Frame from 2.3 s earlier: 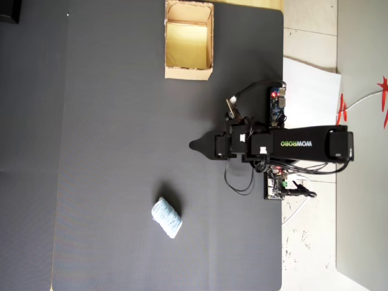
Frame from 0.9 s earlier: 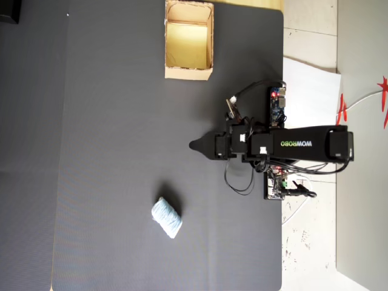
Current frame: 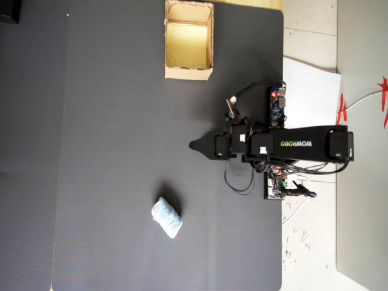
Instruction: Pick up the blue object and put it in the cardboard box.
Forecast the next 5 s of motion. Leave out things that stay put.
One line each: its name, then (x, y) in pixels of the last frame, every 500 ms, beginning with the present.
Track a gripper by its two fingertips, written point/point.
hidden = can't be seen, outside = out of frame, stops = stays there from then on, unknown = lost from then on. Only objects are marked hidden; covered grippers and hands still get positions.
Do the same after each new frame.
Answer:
black robot gripper: (190, 145)/(192, 145) (190, 145)/(192, 145) (190, 145)/(192, 145) (190, 145)/(192, 145) (190, 145)/(192, 145) (190, 145)/(192, 145) (190, 145)/(192, 145) (195, 179)/(199, 172) (197, 200)/(204, 183) (182, 214)/(193, 196) (168, 226)/(182, 208)

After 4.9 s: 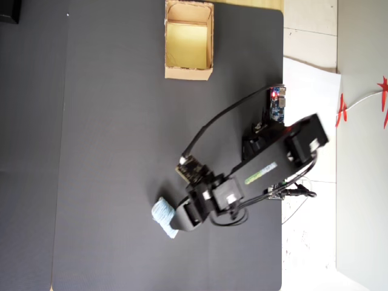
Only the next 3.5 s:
light blue yarn spool: (167, 218) (165, 219) (164, 219) (161, 208) (169, 160) (185, 95) (196, 54) (194, 49)
black robot gripper: (170, 225)/(184, 206) (157, 228)/(174, 214) (157, 225)/(172, 215) (154, 213)/(167, 206) (164, 161)/(174, 160) (181, 89)/(187, 98) (195, 44)/(198, 60) (192, 37)/(196, 57)

